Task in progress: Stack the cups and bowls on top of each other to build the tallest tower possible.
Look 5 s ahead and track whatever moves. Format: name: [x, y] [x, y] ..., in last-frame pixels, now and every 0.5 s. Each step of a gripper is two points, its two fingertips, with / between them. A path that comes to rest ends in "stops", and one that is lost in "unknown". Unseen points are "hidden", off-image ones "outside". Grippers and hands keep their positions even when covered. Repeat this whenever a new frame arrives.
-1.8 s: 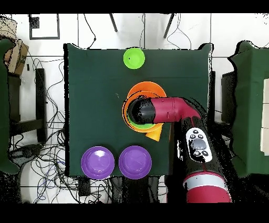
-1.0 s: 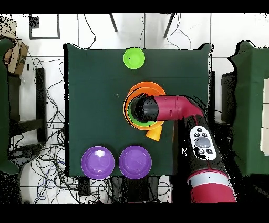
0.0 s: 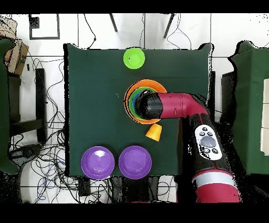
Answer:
gripper: [154, 98]/[154, 98] [154, 98]/[154, 98] [155, 97]/[155, 97] [158, 96]/[158, 96] [160, 96]/[160, 96] [153, 91]/[161, 97] [145, 90]/[152, 96] [142, 95]/[150, 102] [146, 100]/[154, 107] [135, 114]/[143, 120] [125, 131]/[134, 136]

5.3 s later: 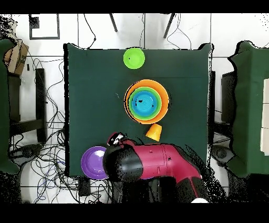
gripper: [123, 136]/[132, 141] [124, 140]/[132, 145] [126, 138]/[134, 142] [126, 136]/[134, 139] [125, 135]/[133, 138] [127, 135]/[135, 139] [132, 136]/[139, 140] [132, 139]/[139, 143] [129, 140]/[136, 144] [131, 141]/[134, 142] [133, 142]/[134, 143]

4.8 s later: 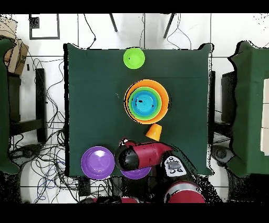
purple bowl: [135, 162] [135, 162] [134, 162] [134, 162] [135, 162] [138, 162] [139, 162] [140, 162] [141, 162] [142, 162] [144, 163]
gripper: [134, 142]/[134, 142] [130, 141]/[137, 145] [128, 140]/[134, 144] [127, 141]/[134, 145] [130, 141]/[135, 144] [133, 145]/[133, 145] [128, 148]/[134, 152] [126, 150]/[132, 154] [124, 155]/[129, 158] [128, 156]/[129, 156] [129, 156]/[130, 156]

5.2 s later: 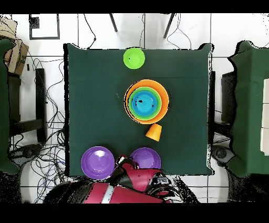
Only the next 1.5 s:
gripper: [131, 156]/[132, 157] [136, 159]/[136, 159] [136, 157]/[136, 157] [134, 156]/[134, 156]

